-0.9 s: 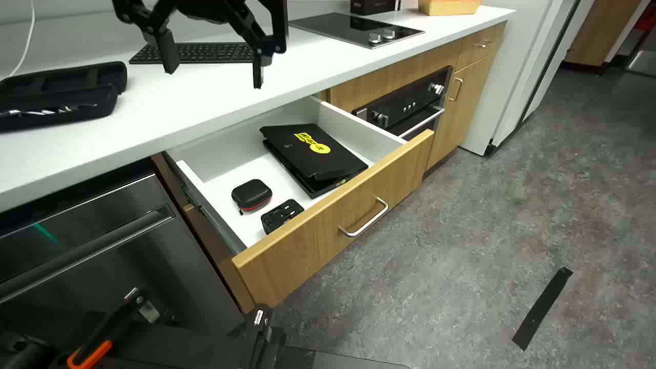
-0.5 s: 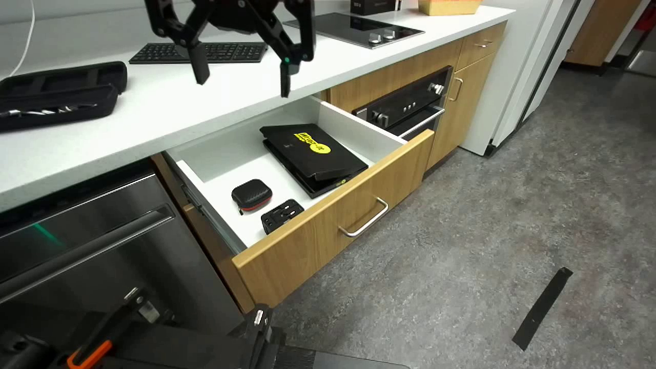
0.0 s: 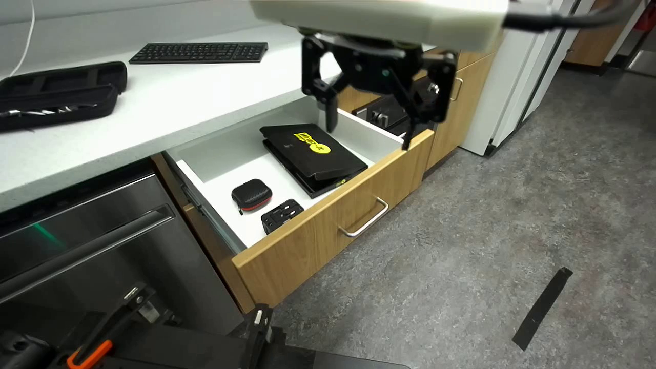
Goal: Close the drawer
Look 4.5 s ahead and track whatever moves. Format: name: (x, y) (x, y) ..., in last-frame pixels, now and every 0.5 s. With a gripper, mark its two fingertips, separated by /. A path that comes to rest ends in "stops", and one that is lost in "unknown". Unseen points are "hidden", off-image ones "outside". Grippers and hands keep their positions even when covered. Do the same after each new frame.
wooden drawer with metal handle: (305, 193) (305, 193) (305, 193) (303, 191) (295, 187) (287, 183) (274, 176) (271, 173) (264, 168) (252, 159)
black folder with yellow logo: (313, 157) (313, 157) (313, 157) (310, 154) (300, 147) (291, 139) (279, 128) (275, 125) (268, 120) hidden
small black case with red zipper: (251, 195) (251, 195) (251, 195) (249, 192) (241, 186) (234, 179) (223, 168) (219, 164) (213, 158) hidden
black travel adapter: (283, 218) (283, 218) (283, 218) (280, 216) (270, 207) (260, 199) (248, 186) (244, 182) hidden hidden
black two-finger robot gripper: (330, 130)/(404, 149) (380, 170)/(448, 194) (394, 179)/(459, 202) (406, 188)/(463, 211) (391, 184)/(438, 207) (375, 180)/(412, 203) (355, 169)/(388, 192) (350, 165)/(382, 188) (335, 162)/(366, 184) (311, 151)/(339, 173)

